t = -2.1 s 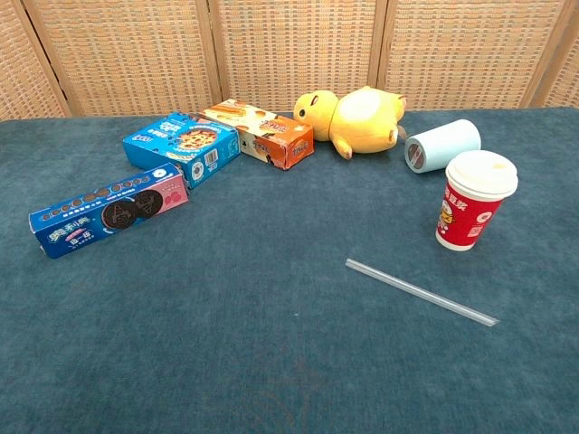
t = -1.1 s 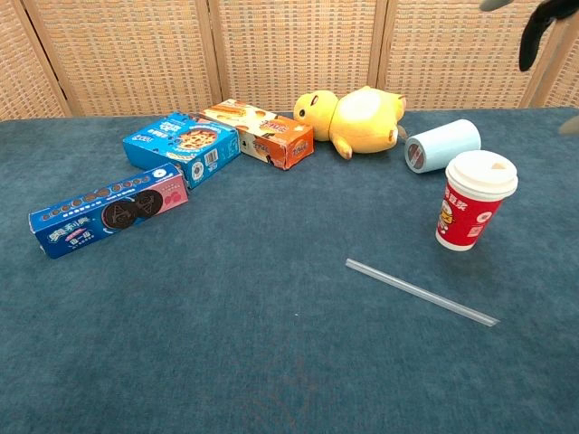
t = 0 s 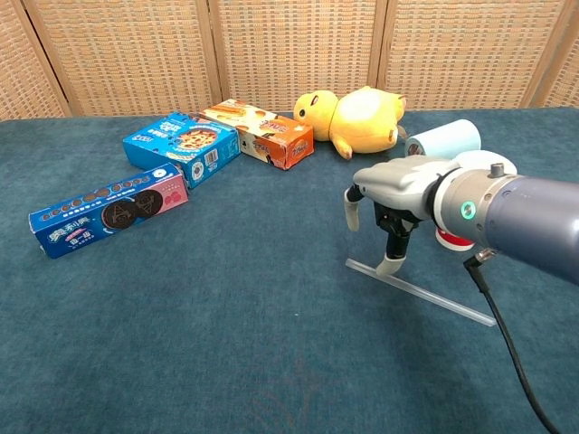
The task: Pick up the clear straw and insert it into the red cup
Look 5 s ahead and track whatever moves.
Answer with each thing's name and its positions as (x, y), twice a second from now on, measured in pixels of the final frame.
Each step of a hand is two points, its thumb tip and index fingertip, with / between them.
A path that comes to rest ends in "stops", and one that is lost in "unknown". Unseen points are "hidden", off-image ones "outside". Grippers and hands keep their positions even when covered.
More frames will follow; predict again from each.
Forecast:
clear straw: (422, 292) (422, 292) (422, 292) (422, 292) (421, 294) (416, 295) (410, 303) (401, 304) (366, 251) (340, 169) (375, 85)
five-fingered robot hand: (380, 272)/(354, 228) (376, 279)/(367, 245) (368, 276)/(368, 252) (360, 274)/(364, 260) (362, 280)/(365, 267) (356, 284)/(357, 274) (348, 299)/(345, 290) (337, 307)/(332, 300) (317, 241)/(309, 242) (310, 128)/(295, 139) (318, 35)/(296, 52)

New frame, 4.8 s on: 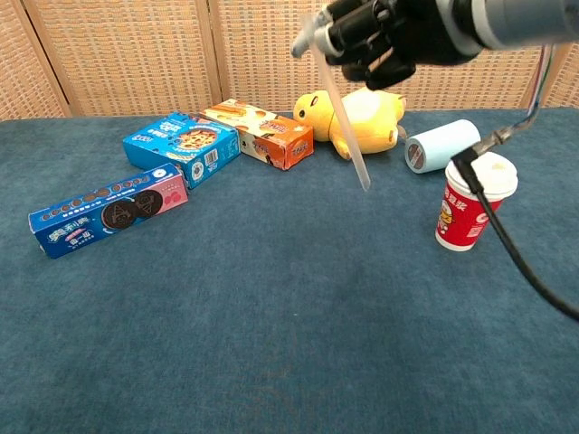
clear straw: (337, 106) (432, 55) (482, 67) (498, 77) (509, 83) (511, 86) (506, 91) (502, 103) (501, 120) (495, 144) (497, 153)
five-fingered robot hand: (318, 35)/(296, 52) outside (500, 0)/(477, 0) (510, 0)/(485, 6) (522, 7)/(496, 18) (525, 11)/(498, 22) (518, 19)/(491, 31) (512, 34)/(487, 44) (510, 55)/(485, 65) (508, 84)/(484, 91) (514, 95)/(490, 102)

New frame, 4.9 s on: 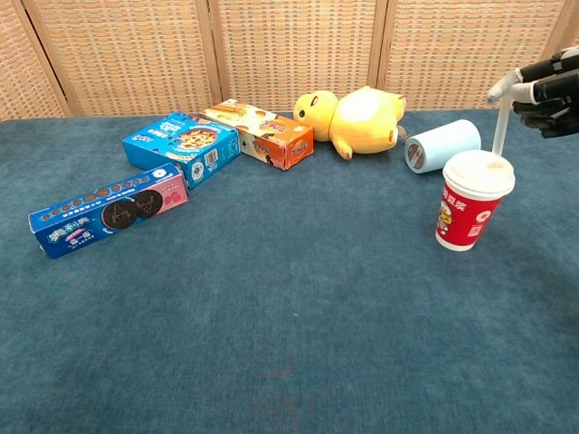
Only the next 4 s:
clear straw: (498, 150) (496, 162) (498, 170) (506, 175) (512, 179) (515, 182) (519, 182) (527, 182) (527, 182)
red cup with white lid: (470, 200) (471, 200) (475, 202) (487, 206) (495, 210) (497, 212) (500, 212) stops
five-fingered robot hand: (514, 92)/(490, 99) (515, 108)/(491, 117) (519, 118)/(494, 127) (522, 122)/(497, 132) (516, 134)/(497, 135) (509, 146)/(499, 135) (522, 136)/(510, 120) (553, 108)/(536, 80) outside

